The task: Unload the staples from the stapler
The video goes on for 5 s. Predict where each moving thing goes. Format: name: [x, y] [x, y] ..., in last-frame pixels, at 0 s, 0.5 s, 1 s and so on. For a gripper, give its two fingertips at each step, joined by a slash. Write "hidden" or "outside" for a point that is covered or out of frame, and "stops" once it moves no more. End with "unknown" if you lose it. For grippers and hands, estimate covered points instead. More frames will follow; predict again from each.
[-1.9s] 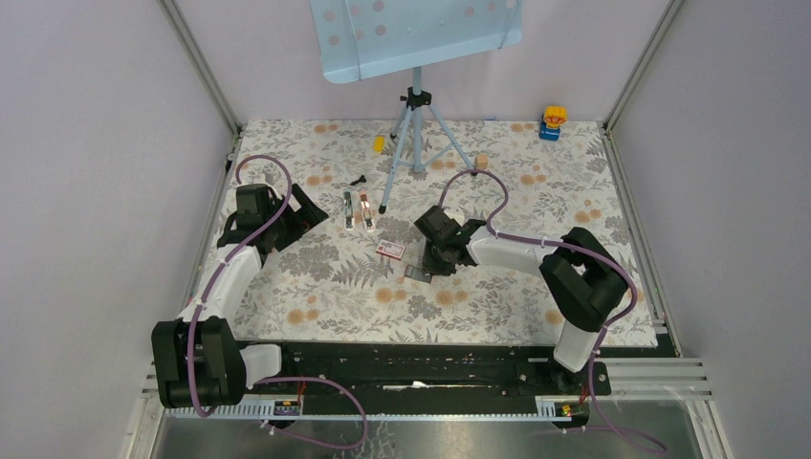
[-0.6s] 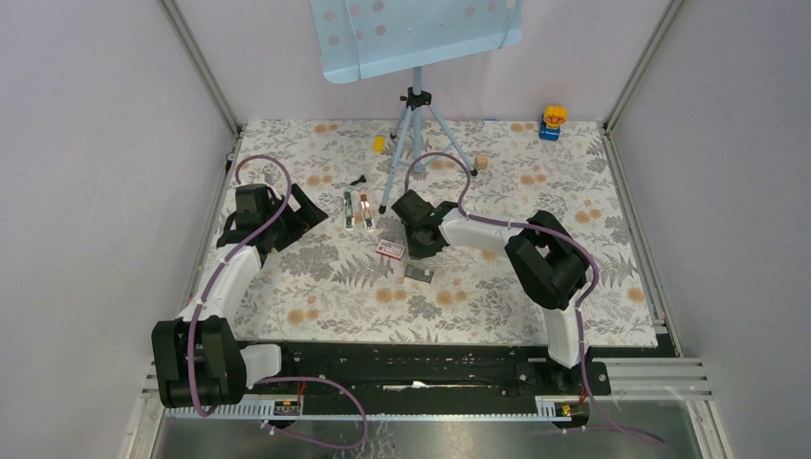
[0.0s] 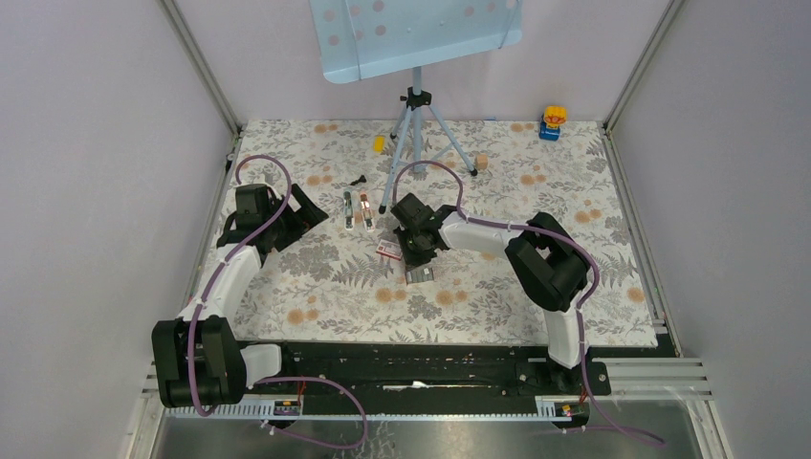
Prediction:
robot's right gripper: [408, 268]/[409, 268] [409, 264]/[411, 263] [422, 260]/[425, 259] [424, 262]/[427, 261] stops

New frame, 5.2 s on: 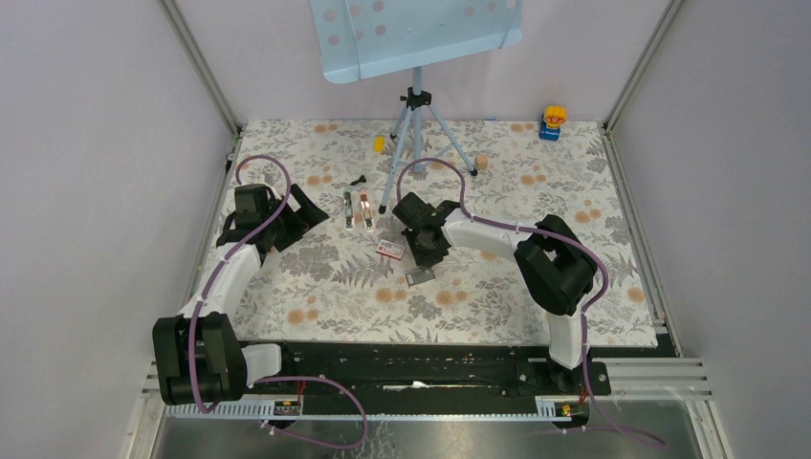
robot's right gripper: [423, 267]/[426, 266] [416, 251]/[423, 249] [421, 222]/[437, 220] [418, 228]/[434, 225] [422, 230]/[430, 228] [423, 230]/[429, 228] [421, 228]/[428, 226] [423, 227]/[426, 226] [422, 224]/[426, 223] [427, 237]/[432, 237] [419, 260]/[424, 258]

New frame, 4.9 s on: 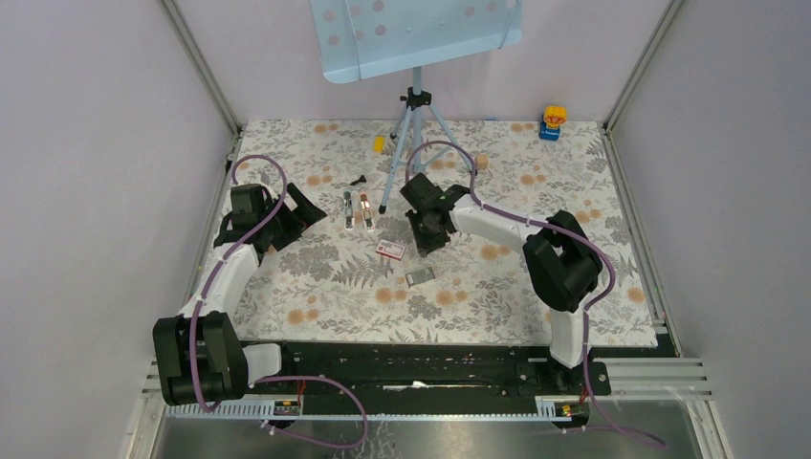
robot's right gripper: [421, 253]/[426, 251] [416, 269]/[421, 268] [415, 271]/[421, 270] [414, 266]/[422, 264] [434, 234]/[454, 230] [438, 220]/[467, 211] [432, 241]/[435, 209] [433, 289]/[421, 258] [430, 289]/[418, 260] [431, 286]/[421, 263] [430, 282]/[424, 268]

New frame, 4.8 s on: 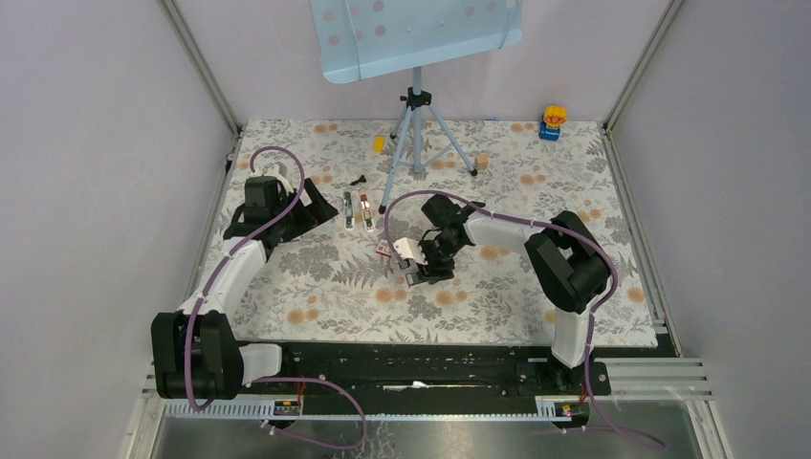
grey staple box tray: [419, 276] [420, 276] [423, 275] [426, 274] [427, 273] [426, 268] [423, 264] [421, 259] [420, 256] stops
robot's left gripper: [308, 226]/[336, 211] [316, 229]/[342, 213] [334, 230]/[359, 216] [342, 232]/[367, 218] [352, 235]/[377, 221] [365, 241]/[386, 230] [375, 240]/[389, 232] [381, 242]/[393, 237] stops
robot's right gripper: [431, 283]/[424, 267] [431, 282]/[426, 269] [434, 281]/[429, 268] [438, 281]/[433, 267] [439, 279]/[435, 264] [437, 274]/[433, 259] [431, 269]/[428, 254] [429, 266]/[427, 251] [427, 263]/[426, 249] [427, 259]/[426, 245] [427, 256]/[428, 243]

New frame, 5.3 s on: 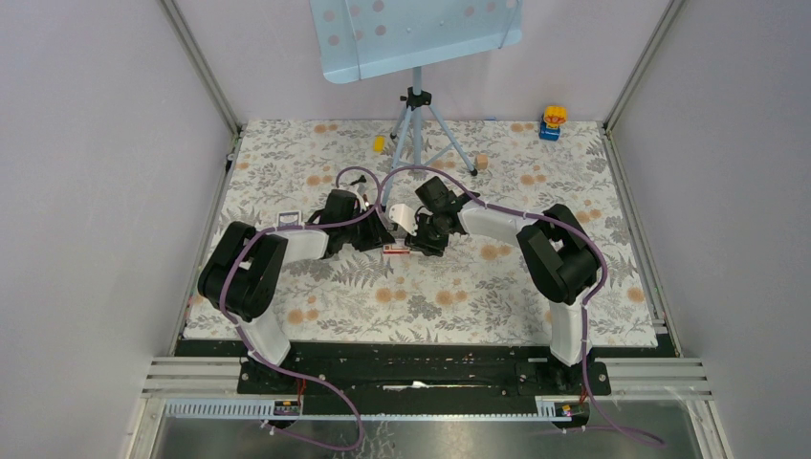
robot's left gripper: [386, 243]/[394, 239] [386, 243]/[395, 239] [387, 243]/[395, 240] [375, 241]/[394, 233] [363, 239]/[385, 229] [359, 238]/[380, 228] [335, 227]/[363, 212] [287, 214]/[315, 193] [282, 215]/[307, 193] [334, 225]/[352, 215] [357, 237]/[359, 236]
robot's right gripper: [427, 254]/[428, 241] [423, 257]/[424, 243] [418, 259]/[419, 244] [419, 264]/[423, 235] [429, 208]/[457, 195] [455, 207]/[483, 212] [473, 208]/[504, 215] [473, 208]/[504, 216] [468, 210]/[495, 218] [443, 230]/[456, 234] [436, 244]/[437, 244]

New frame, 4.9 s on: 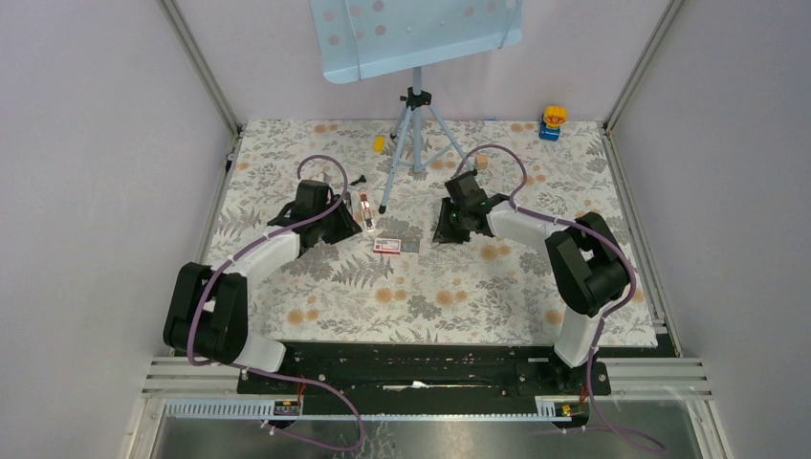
red and white staple box sleeve: [387, 246] [387, 246] [387, 246] [387, 246] [387, 246] [391, 246] [396, 246] [400, 246] [431, 251] stops
robot's left gripper: [353, 232]/[360, 228] [364, 245]/[364, 245] [366, 247]/[366, 247] [369, 247]/[369, 247] [371, 247]/[371, 247] [375, 247]/[375, 247] [380, 247]/[380, 247] [385, 246]/[385, 246] [412, 249]/[412, 249] [392, 240]/[392, 240] [339, 200]/[347, 197]
robot's right gripper: [435, 239]/[439, 240] [435, 250]/[435, 250] [431, 250]/[431, 250] [427, 250]/[427, 250] [423, 250]/[423, 250] [417, 248]/[417, 248] [413, 249]/[413, 249] [414, 250]/[414, 250] [443, 252]/[443, 252] [481, 241]/[483, 242] [454, 213]/[483, 218]

